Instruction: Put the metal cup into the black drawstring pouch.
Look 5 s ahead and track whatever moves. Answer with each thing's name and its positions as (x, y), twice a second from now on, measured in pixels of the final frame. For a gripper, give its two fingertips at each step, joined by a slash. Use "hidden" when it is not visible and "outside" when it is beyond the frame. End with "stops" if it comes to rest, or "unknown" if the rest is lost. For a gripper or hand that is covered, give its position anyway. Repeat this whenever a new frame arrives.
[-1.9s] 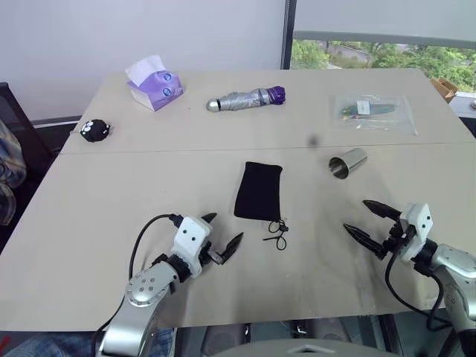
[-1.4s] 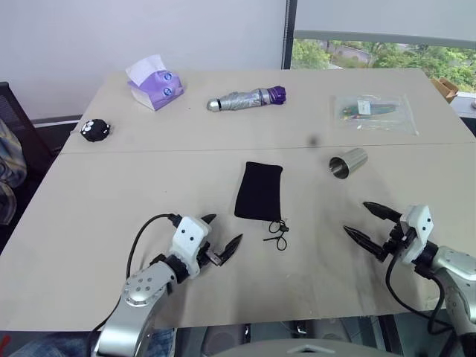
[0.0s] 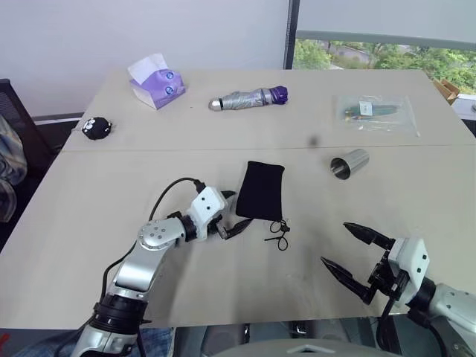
black drawstring pouch: (260, 193) (262, 178) (263, 164) (260, 155) (264, 152) (270, 154) (264, 158) (262, 159) (261, 157) (257, 159) (250, 157)
metal cup: (349, 164) (349, 164) (349, 164) (351, 164) (325, 160) (284, 184) (282, 184) (286, 179) (279, 164) (270, 161) (262, 158)
left gripper: (237, 193)/(254, 218) (239, 183)/(250, 199) (241, 173)/(246, 180) (243, 163)/(246, 166) (250, 158)/(252, 161) (256, 159)/(258, 162) (262, 166)/(264, 169) (266, 167)/(268, 170) (267, 166)/(269, 169) (266, 160)/(268, 163) (258, 152)/(260, 155)
right gripper: (343, 223)/(321, 257) (349, 204)/(325, 224) (356, 184)/(330, 192) (358, 169)/(344, 173) (335, 160)/(329, 164) (300, 180)/(295, 186) (298, 179)/(293, 185) (300, 174)/(295, 179) (290, 159)/(285, 165) (283, 155)/(277, 162) (295, 168)/(278, 181)

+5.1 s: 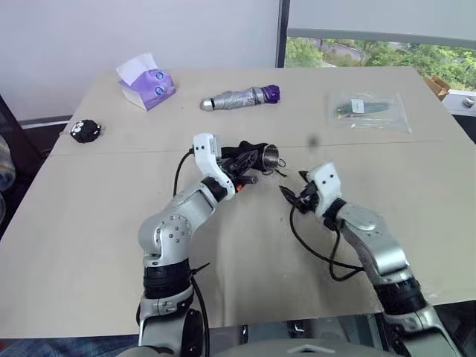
black drawstring pouch: (248, 156) (250, 155) (262, 152) (277, 149) (292, 146) (277, 158) (271, 163) stops
metal cup: (261, 157) (263, 155) (272, 153) (282, 151) (293, 149) hidden hidden hidden hidden hidden hidden
left gripper: (256, 150)/(258, 153) (258, 148)/(260, 151) (257, 140)/(266, 142) (255, 129)/(273, 130) (253, 118)/(280, 118) (273, 107)/(295, 123) (289, 106)/(300, 116) (288, 105)/(300, 117) (281, 104)/(298, 121) (281, 107)/(296, 120) (288, 113)/(292, 116)
right gripper: (299, 172)/(279, 186) (278, 161)/(269, 168) (287, 141)/(282, 145) (301, 113)/(296, 117) (315, 85)/(310, 89) (293, 87)/(290, 92) (284, 88)/(282, 93) (282, 88)/(280, 93) (279, 92)/(277, 97) stops

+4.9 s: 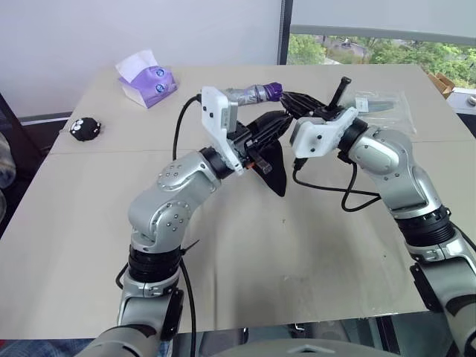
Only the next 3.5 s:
black drawstring pouch: (271, 163) (271, 163) (271, 163) (271, 163) (271, 163) (271, 163) (272, 164) (309, 157)
left gripper: (289, 112)/(292, 116) (287, 114)/(290, 117) (286, 115)/(289, 118) (286, 115)/(289, 118) (286, 114)/(289, 117) (286, 113)/(289, 116) (277, 138)/(280, 141) (245, 144)/(269, 161)
right gripper: (282, 92)/(280, 97) (282, 93)/(280, 98) (280, 94)/(278, 98) (279, 94)/(277, 99) (279, 94)/(277, 98) (279, 94)/(277, 98) (321, 0)/(315, 6) (300, 57)/(295, 65)

